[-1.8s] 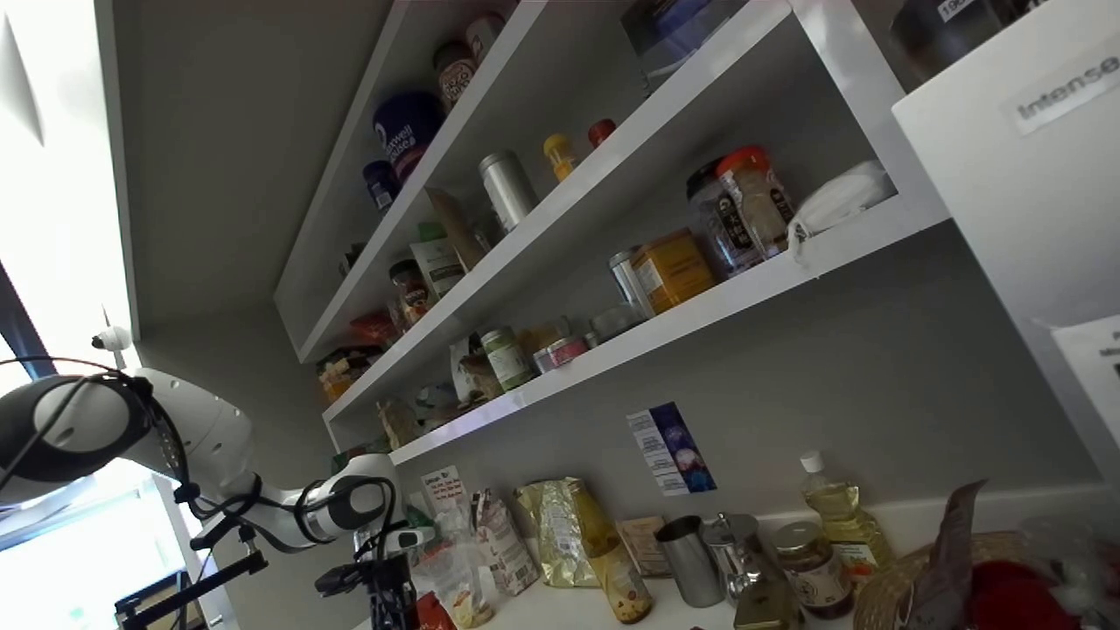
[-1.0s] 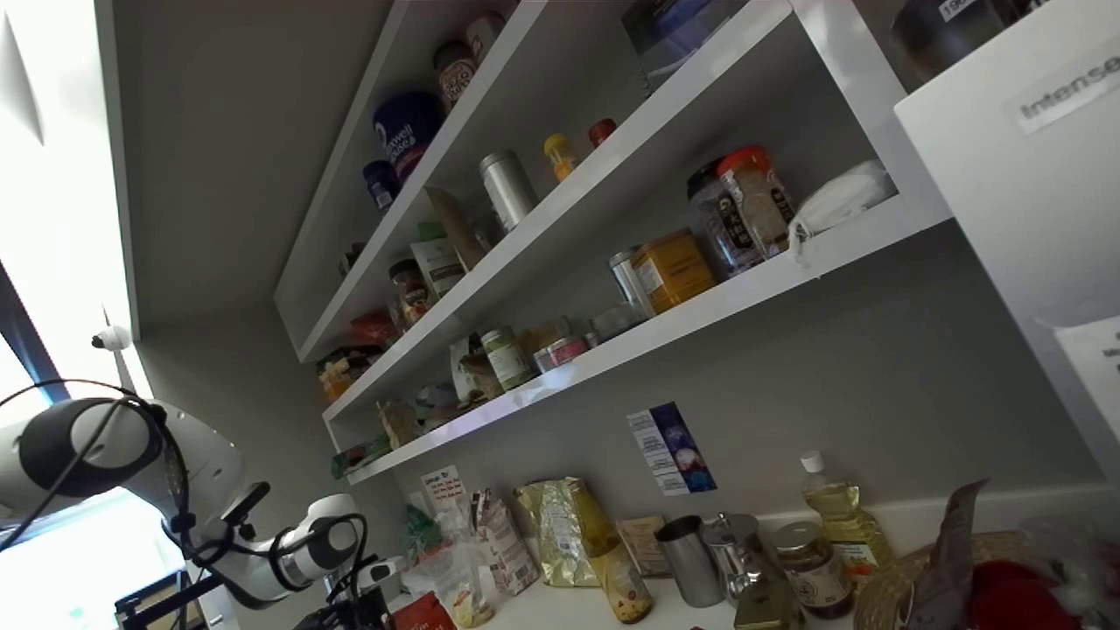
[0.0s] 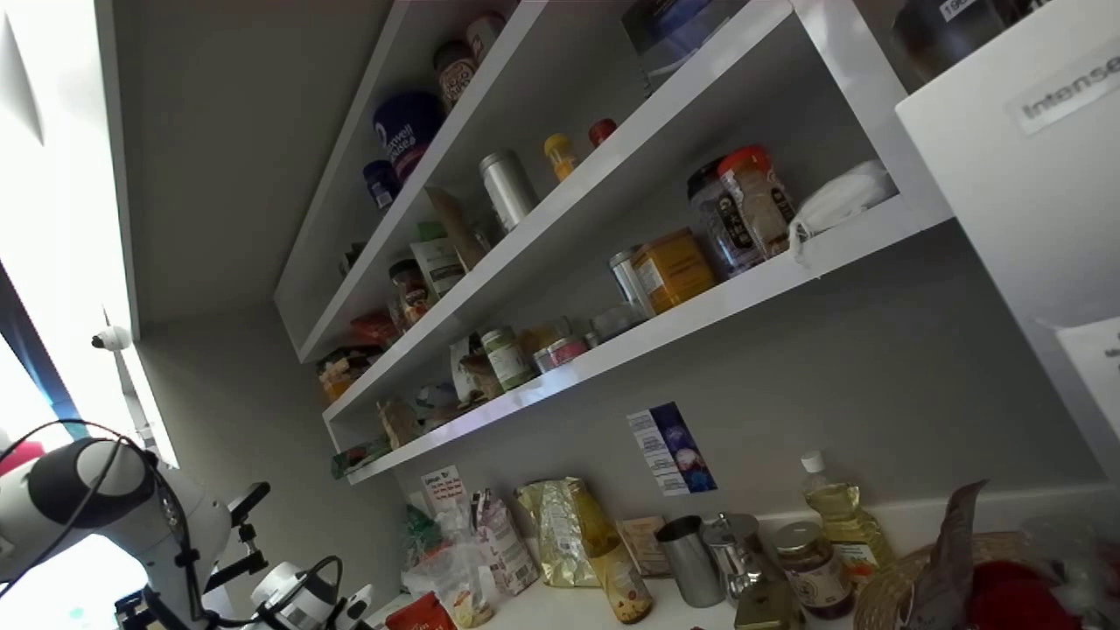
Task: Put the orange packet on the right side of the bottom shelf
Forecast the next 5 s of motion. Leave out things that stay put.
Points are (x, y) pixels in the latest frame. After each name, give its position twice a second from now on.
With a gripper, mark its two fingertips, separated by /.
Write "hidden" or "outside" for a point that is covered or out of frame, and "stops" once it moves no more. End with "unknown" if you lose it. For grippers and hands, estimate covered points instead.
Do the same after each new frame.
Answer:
orange packet: (423, 625) (423, 625) (423, 625) (426, 624) (426, 618) (423, 605) (436, 582) (470, 547) (504, 511) (527, 474) (545, 432)
gripper: outside outside outside outside outside outside (421, 611)/(420, 611) (453, 563)/(452, 563) (502, 534)/(502, 534) (521, 503)/(520, 504) (545, 456)/(545, 456)

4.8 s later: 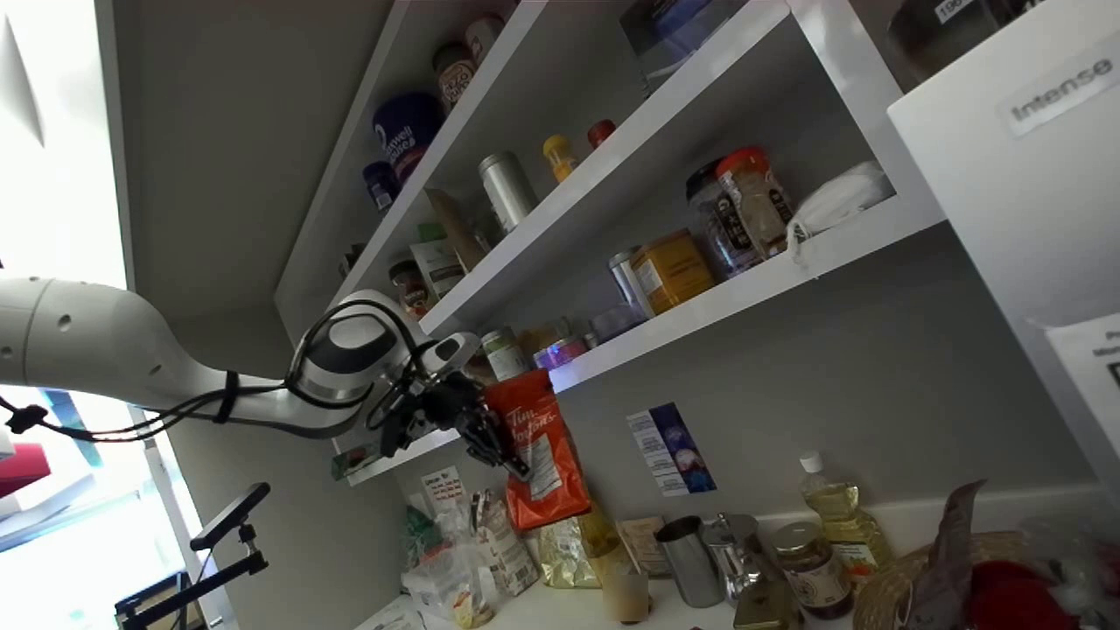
orange packet: (535, 452) (560, 402) (582, 355) (589, 325) (596, 295) (604, 270) (615, 264) (624, 259) stops
gripper: (531, 478)/(531, 479) (564, 417)/(564, 417) (586, 380)/(585, 381) (597, 331)/(596, 332) (591, 290)/(591, 291) (610, 301)/(610, 301) (620, 294)/(620, 294) (629, 290)/(629, 291) (636, 289)/(633, 293) (643, 298)/(630, 311) (598, 310)/(589, 329)

